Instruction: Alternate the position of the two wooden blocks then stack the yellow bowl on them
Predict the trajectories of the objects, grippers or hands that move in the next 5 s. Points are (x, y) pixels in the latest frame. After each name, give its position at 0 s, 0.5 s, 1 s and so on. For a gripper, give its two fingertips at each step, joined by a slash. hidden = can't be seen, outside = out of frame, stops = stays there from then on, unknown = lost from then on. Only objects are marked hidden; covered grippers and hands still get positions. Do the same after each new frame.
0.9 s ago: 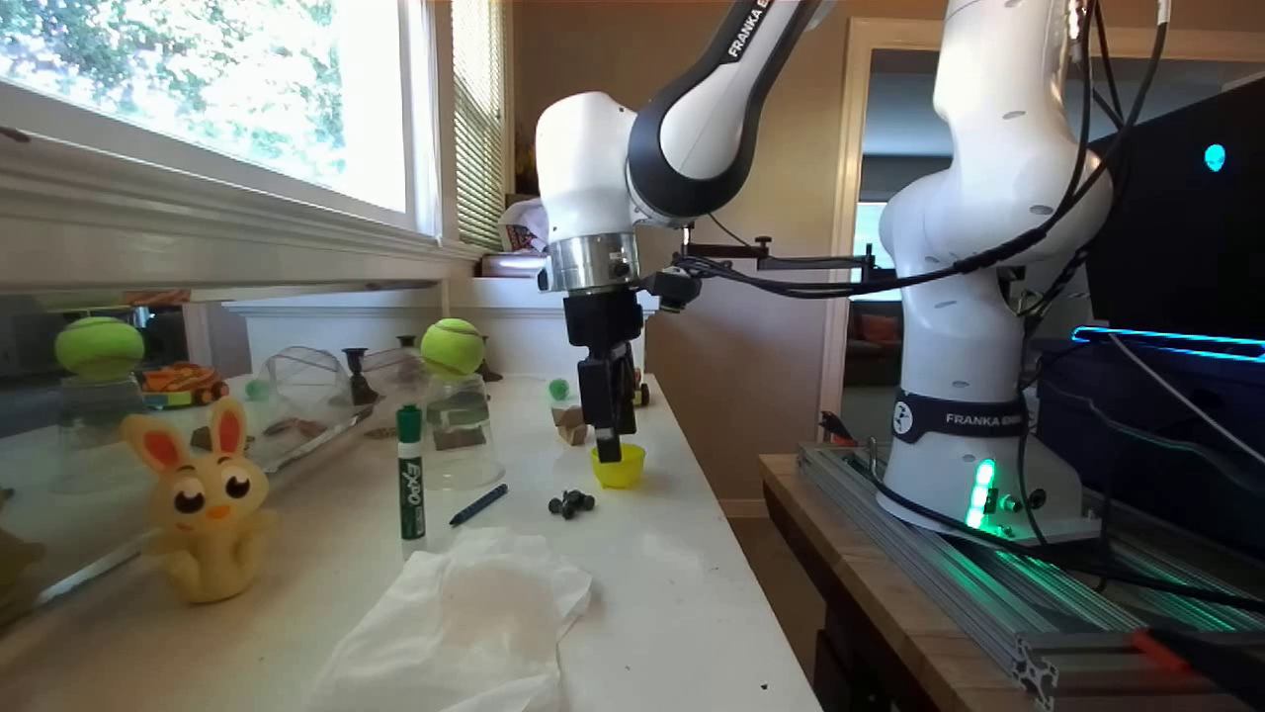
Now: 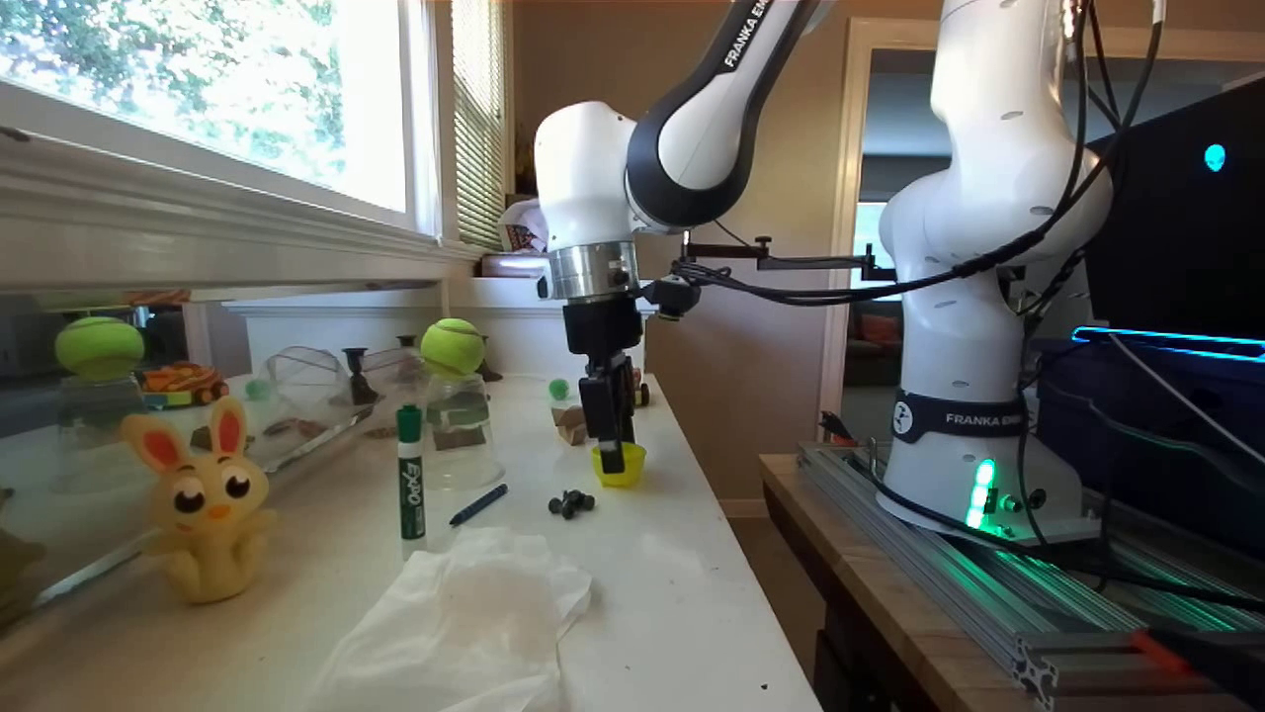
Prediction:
yellow bowl: (619, 467) (614, 456) (614, 410) (612, 382) (608, 380) (604, 378) (595, 383) (585, 389) (577, 393) stops
gripper: (624, 449)/(613, 470) (620, 449)/(610, 467) (617, 394)/(602, 405) (622, 363)/(604, 371) (619, 359)/(599, 367) (614, 367)/(594, 375) (603, 375)/(583, 384) (595, 381)/(574, 391) (588, 384)/(567, 393) stops

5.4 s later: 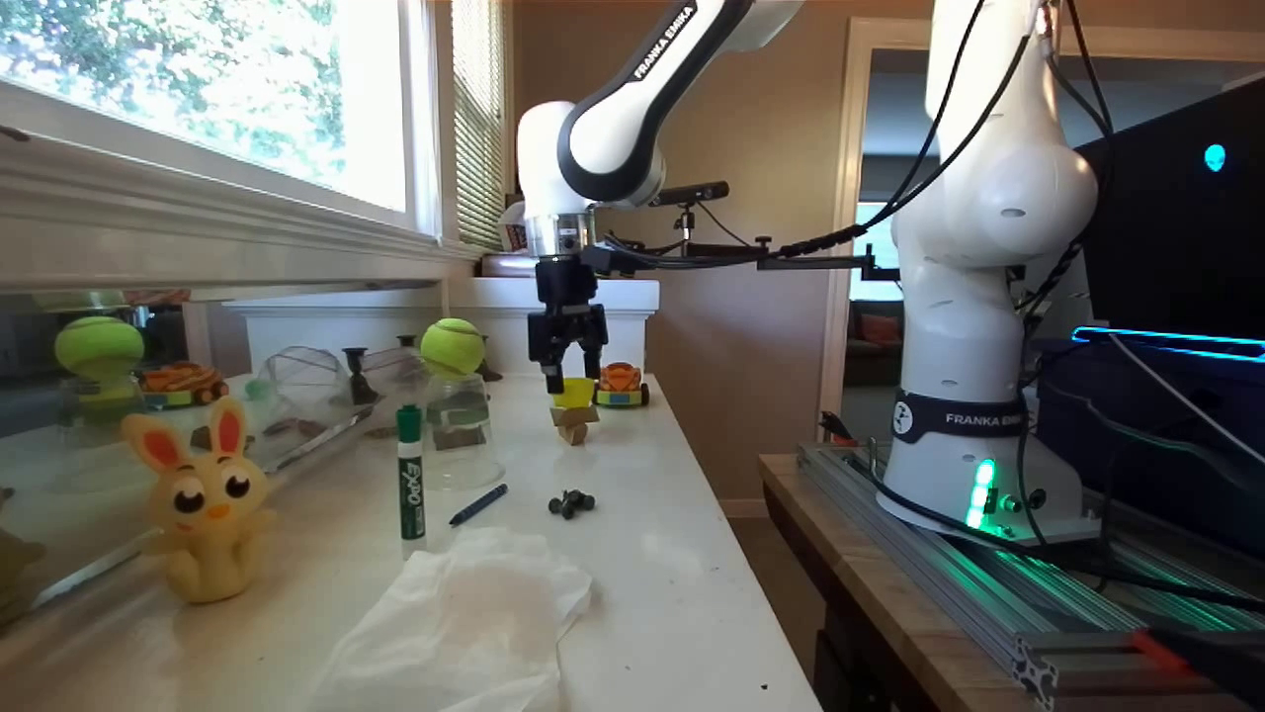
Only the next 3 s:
gripper: (592, 379)/(558, 393) (605, 331)/(580, 349) (625, 286)/(603, 300) (623, 278)/(596, 281) (611, 279)/(597, 282) (615, 284)/(608, 282) (622, 286)/(618, 286)

